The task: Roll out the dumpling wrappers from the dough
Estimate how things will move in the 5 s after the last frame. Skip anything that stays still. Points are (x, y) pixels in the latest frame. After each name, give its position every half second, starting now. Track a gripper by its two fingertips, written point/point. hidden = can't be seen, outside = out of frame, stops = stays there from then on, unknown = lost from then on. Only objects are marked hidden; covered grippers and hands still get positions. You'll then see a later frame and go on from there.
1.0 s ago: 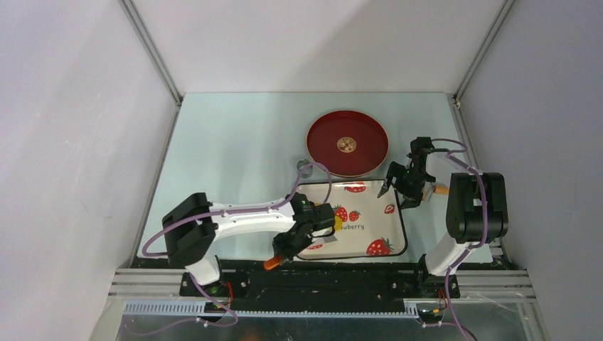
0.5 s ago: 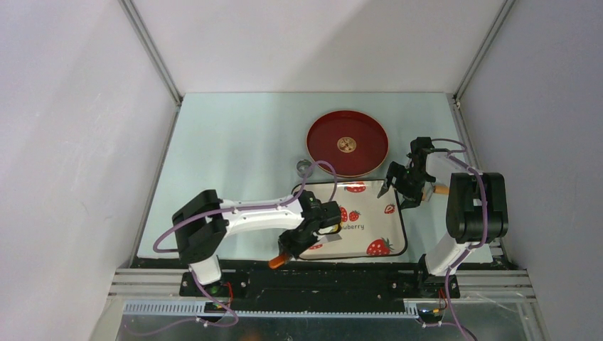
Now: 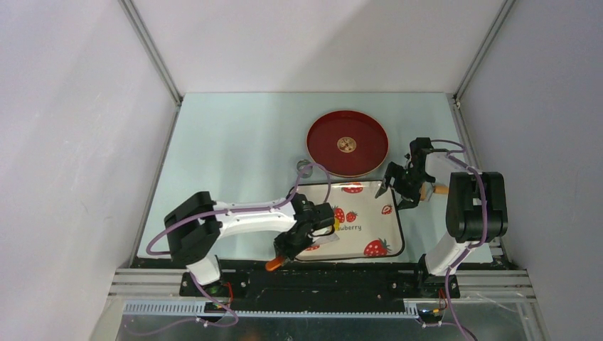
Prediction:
metal spatula with orange handle: (303, 248) (304, 247) (306, 245) (312, 237) (319, 227) (321, 218) (317, 197) (325, 175) (326, 169) (326, 164) (326, 164)
round yellow dough wrapper: (333, 224) (333, 224) (333, 224) (337, 216) (344, 205) (345, 195) (338, 173) (343, 151) stops
robot's left gripper: (281, 261)/(281, 261) (282, 260)/(282, 261) (284, 258)/(285, 259) (292, 253)/(292, 254) (300, 243)/(301, 243) (304, 236)/(304, 236) (301, 214)/(302, 215) (311, 190)/(311, 190) (314, 183)/(315, 183) stops
robot's right gripper: (376, 197)/(396, 208) (376, 197)/(395, 209) (376, 198)/(395, 209) (376, 198)/(394, 209) (374, 200)/(393, 212) (377, 197)/(397, 211) (374, 175)/(394, 186) (354, 157)/(360, 161) (337, 155)/(337, 156) (335, 163)/(336, 163) (339, 157)/(340, 158)

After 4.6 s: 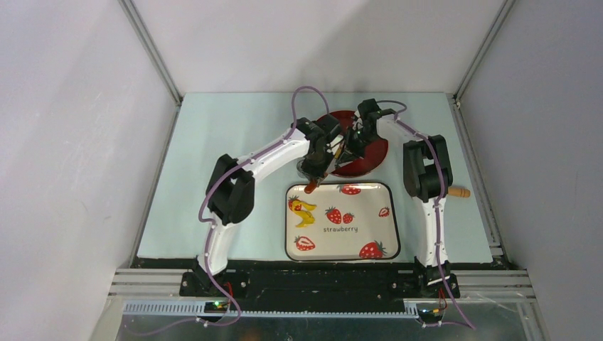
metal spatula with orange handle: (326, 164) (325, 164) (325, 164) (322, 167) (317, 165) (292, 164) (262, 185) (256, 194) stops
robot's left gripper: (315, 183)/(316, 184) (315, 183)/(316, 183) (315, 183)/(316, 184) (312, 185)/(313, 186) (308, 182)/(308, 182) (286, 172)/(287, 172) (250, 202)/(251, 202) (253, 210)/(257, 209) (237, 188)/(261, 183) (192, 187)/(217, 175) (190, 173)/(213, 162)
robot's right gripper: (337, 162)/(337, 163) (339, 157)/(340, 157) (340, 159)/(340, 160) (339, 161)/(339, 161) (339, 162)/(340, 162) (365, 149)/(367, 150) (389, 185)/(398, 190) (391, 194)/(406, 203) (391, 183)/(413, 194) (400, 193)/(424, 198) (398, 169)/(423, 172)

